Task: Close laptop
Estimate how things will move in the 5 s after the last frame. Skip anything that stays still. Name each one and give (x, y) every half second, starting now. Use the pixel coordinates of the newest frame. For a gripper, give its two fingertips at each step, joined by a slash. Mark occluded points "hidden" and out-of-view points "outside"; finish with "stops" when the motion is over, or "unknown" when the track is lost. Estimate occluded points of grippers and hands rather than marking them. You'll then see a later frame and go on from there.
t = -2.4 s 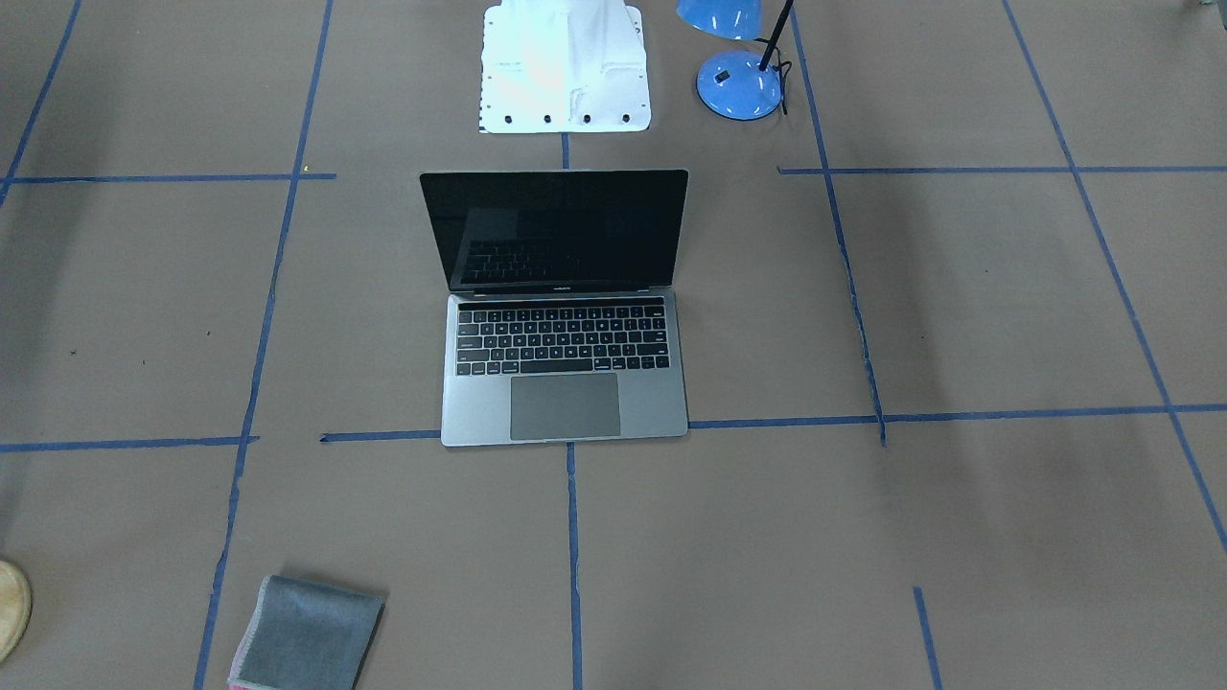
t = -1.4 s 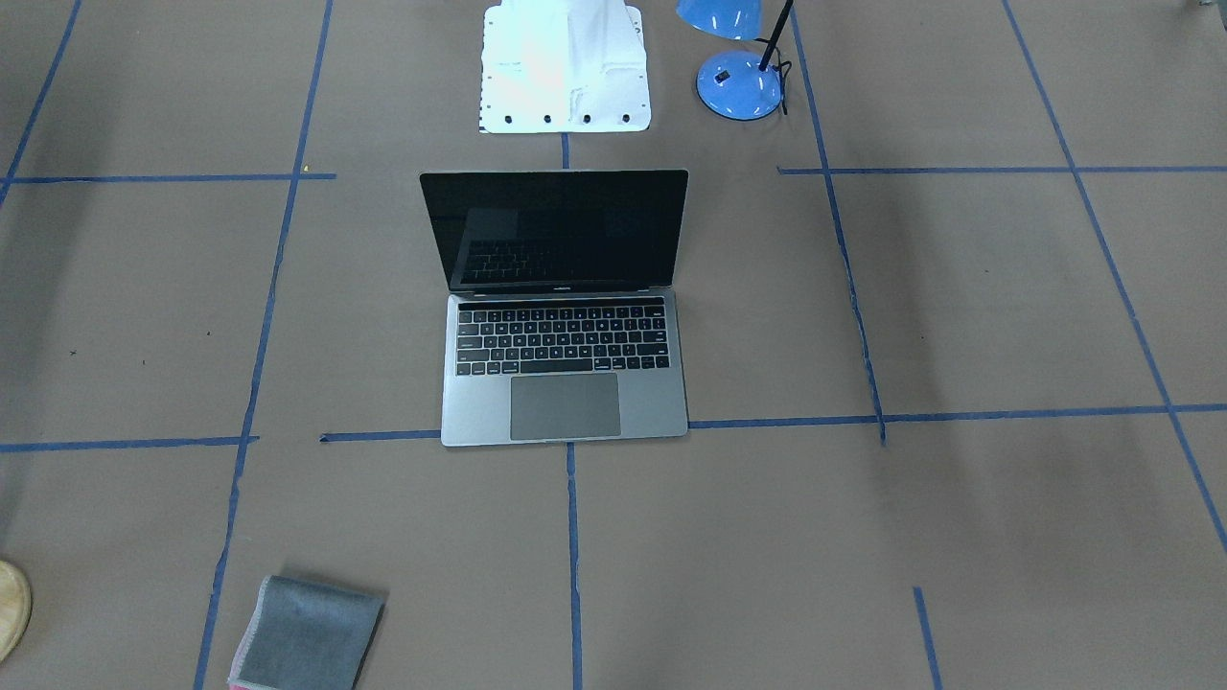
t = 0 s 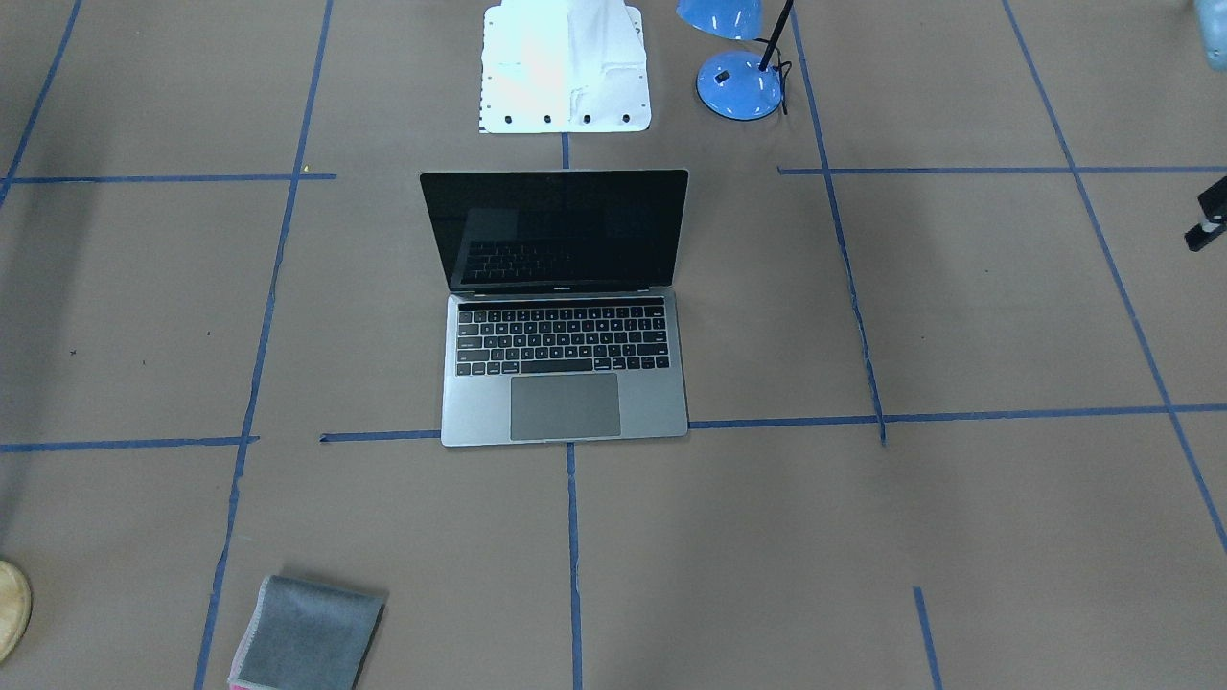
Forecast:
silver laptop: (560, 307) (560, 307) (560, 307) (560, 307) (560, 307) (560, 307) (560, 307) (560, 307) (561, 327) (562, 359) (562, 361)
robot's left gripper: outside/(1193, 244) (1068, 212)/(994, 202) (876, 149)/(810, 135) (737, 107)/(723, 104) (655, 90)/(654, 90) (626, 111)/(626, 110) (619, 135)/(618, 135) (621, 166)/(621, 166) (634, 209)/(633, 209) (639, 257)/(638, 257) (636, 287)/(635, 287)
robot's right gripper: outside outside outside (126, 165)/(125, 165) (288, 155)/(288, 155) (416, 154)/(416, 154) (462, 172)/(462, 172) (463, 202)/(463, 202) (474, 240)/(474, 240) (466, 284)/(466, 284) (467, 341)/(467, 341)

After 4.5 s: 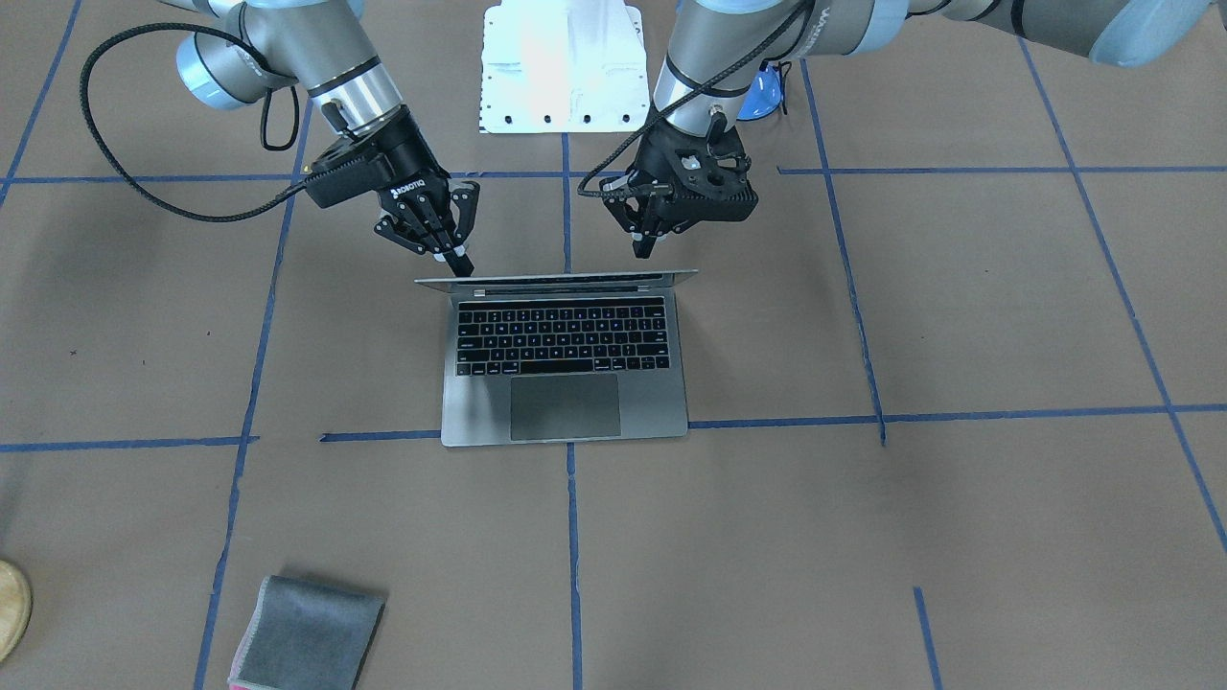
robot's left gripper: (639, 255)/(638, 255) (636, 286)/(635, 286) (639, 346)/(638, 346) (639, 373)/(639, 373) (643, 398)/(643, 398) (645, 402)/(644, 402) (674, 401)/(639, 405) (824, 379)/(753, 388) (1021, 327)/(942, 324) (1225, 283)/(1145, 273) outside/(1205, 253)
robot's right gripper: (464, 280)/(464, 280) (468, 339)/(468, 339) (459, 354)/(459, 354) (469, 384)/(469, 384) (441, 402)/(441, 402) (422, 407)/(411, 409) (382, 409)/(336, 412) (271, 355)/(181, 367) (33, 271)/outside outside outside

